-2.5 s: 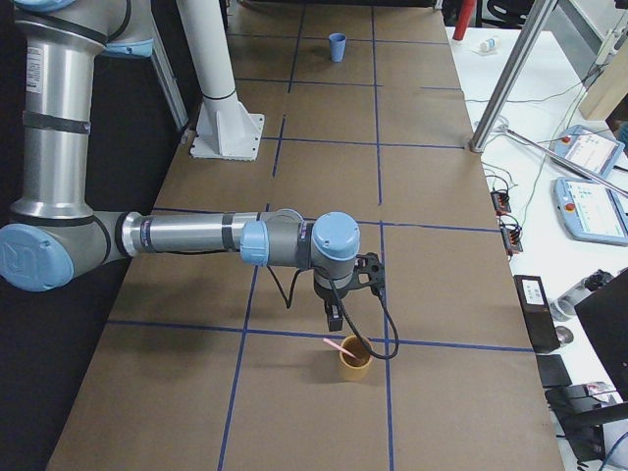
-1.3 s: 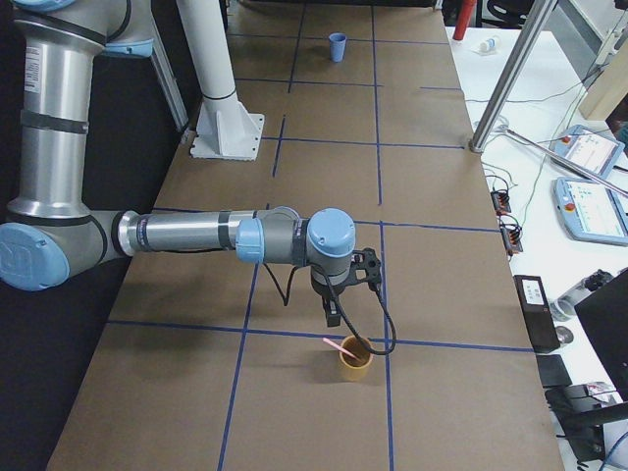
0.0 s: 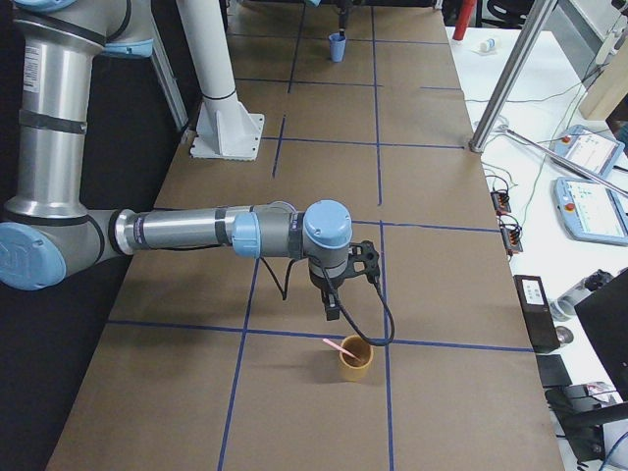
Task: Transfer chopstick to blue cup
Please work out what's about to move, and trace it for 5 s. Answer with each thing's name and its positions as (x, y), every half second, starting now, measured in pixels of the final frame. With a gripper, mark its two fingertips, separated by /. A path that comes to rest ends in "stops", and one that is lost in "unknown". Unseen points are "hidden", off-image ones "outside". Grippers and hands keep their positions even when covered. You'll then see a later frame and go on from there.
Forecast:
blue cup: (338, 47) (338, 47) (343, 52) (351, 60) (346, 86) (334, 121) (333, 124) stops
robot's left gripper: (343, 28)/(341, 34) (338, 29)/(335, 36) (336, 36)/(335, 38) (349, 43)/(349, 43) (346, 82)/(346, 83) (331, 110)/(331, 110) (326, 117)/(326, 118) (327, 108)/(330, 113) (334, 92)/(339, 99) stops
robot's right gripper: (325, 279)/(331, 313) (325, 279)/(331, 313) (325, 279)/(330, 313) (326, 278)/(331, 312) (327, 275)/(333, 308) (328, 274)/(334, 308) (328, 268)/(334, 302) (329, 267)/(335, 300) (342, 288)/(348, 322) (336, 318)/(341, 352) (332, 327)/(336, 359)

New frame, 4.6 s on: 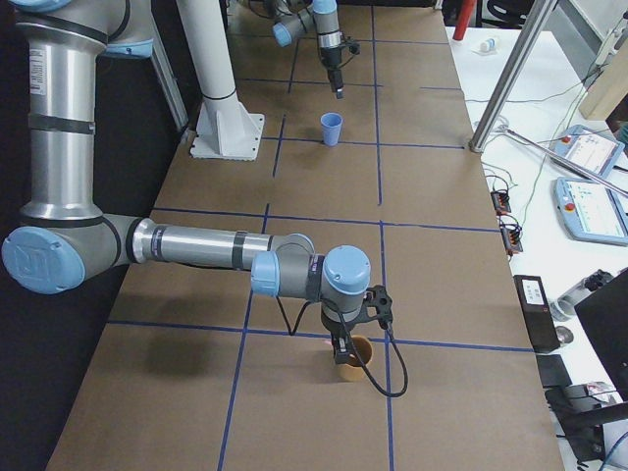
pink chopstick: (341, 349) (342, 347) (343, 345) (355, 340) (355, 288) (355, 232) (357, 169) (351, 125) (339, 103) (337, 105) (334, 107)
tan wooden cup: (355, 357) (355, 355) (356, 353) (366, 350) stops
robot's left gripper: (335, 91)/(339, 97) (335, 91)/(339, 97) (334, 91)/(339, 97) (335, 91)/(339, 97) (335, 91)/(339, 97) (340, 79)/(344, 84) (350, 62)/(353, 68) stops
robot's right gripper: (333, 322)/(338, 355) (333, 329)/(337, 356) (330, 339)/(331, 345) (338, 335)/(338, 338) (339, 300)/(339, 303) (330, 229)/(330, 232) (346, 155)/(346, 158) (332, 96)/(331, 99) (328, 81)/(327, 83) (319, 81)/(318, 83) (325, 89)/(324, 91)

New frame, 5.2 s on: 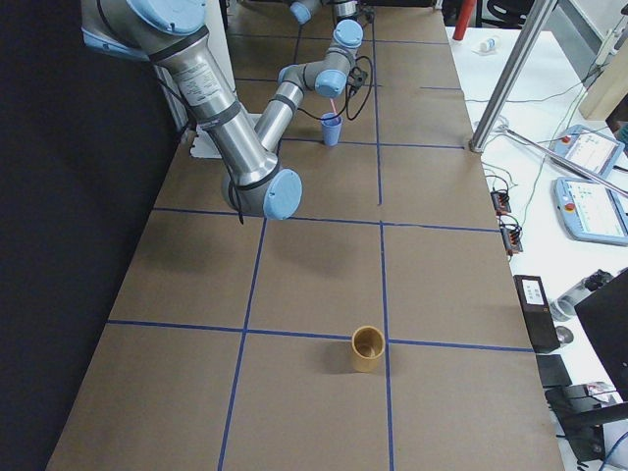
pink chopstick: (334, 108) (323, 114) stops
robot's left gripper: (351, 59)/(354, 65) (351, 59)/(354, 65) (350, 53)/(350, 61) (355, 30)/(351, 39) (365, 0)/(359, 10) outside outside outside stops
robot's right gripper: (327, 92)/(326, 95) (335, 88)/(327, 98) (356, 100)/(340, 120) (365, 162)/(355, 189) (343, 249)/(342, 280) (314, 294)/(320, 328) (310, 296)/(317, 330) (316, 296)/(323, 330) stops

